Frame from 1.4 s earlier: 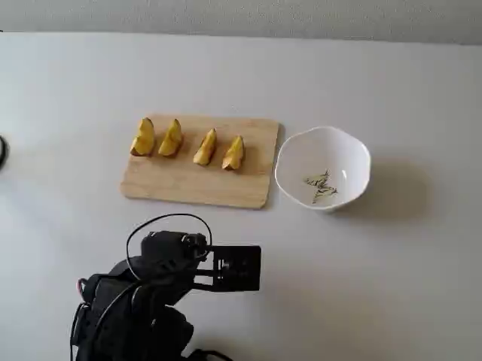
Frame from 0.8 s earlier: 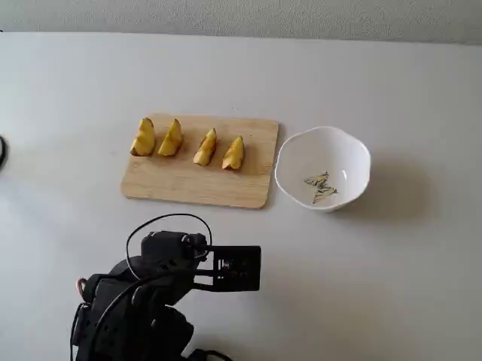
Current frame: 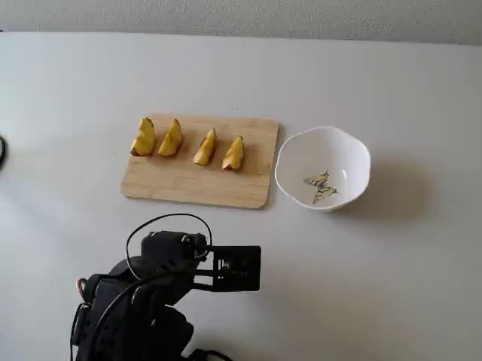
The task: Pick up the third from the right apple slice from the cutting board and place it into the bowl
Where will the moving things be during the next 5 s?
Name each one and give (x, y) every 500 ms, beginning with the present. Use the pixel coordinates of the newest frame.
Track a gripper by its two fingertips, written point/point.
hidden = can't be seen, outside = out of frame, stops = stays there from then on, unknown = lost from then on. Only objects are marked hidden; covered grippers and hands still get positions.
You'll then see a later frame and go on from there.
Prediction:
gripper: (204, 248)/(204, 248) (204, 248)/(204, 248) (197, 247)/(197, 247) (198, 246)/(198, 244) (170, 198)/(154, 178) (179, 145)/(155, 121) (182, 148)/(161, 128) (185, 155)/(168, 137) (185, 150)/(171, 136) (185, 147)/(180, 143) (176, 134)/(172, 128)

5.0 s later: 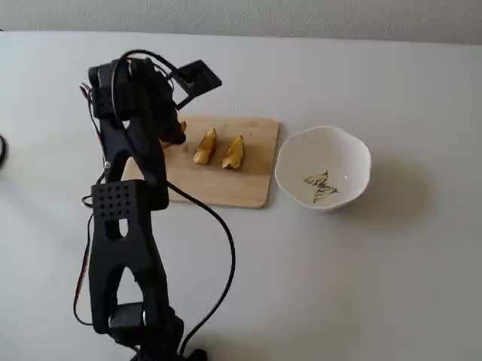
yellow apple slice: (172, 135) (237, 132) (302, 128) (323, 143) (319, 161) (318, 166) (318, 170) stops
gripper: (176, 134)/(172, 128) (252, 56)/(252, 42) (329, 122)/(333, 110) (326, 149)/(330, 140) (322, 166)/(329, 152) (317, 165)/(322, 156) (179, 60)/(179, 60) (135, 161)/(135, 161) (193, 202)/(192, 202) (211, 232)/(211, 232) (215, 234)/(215, 234)

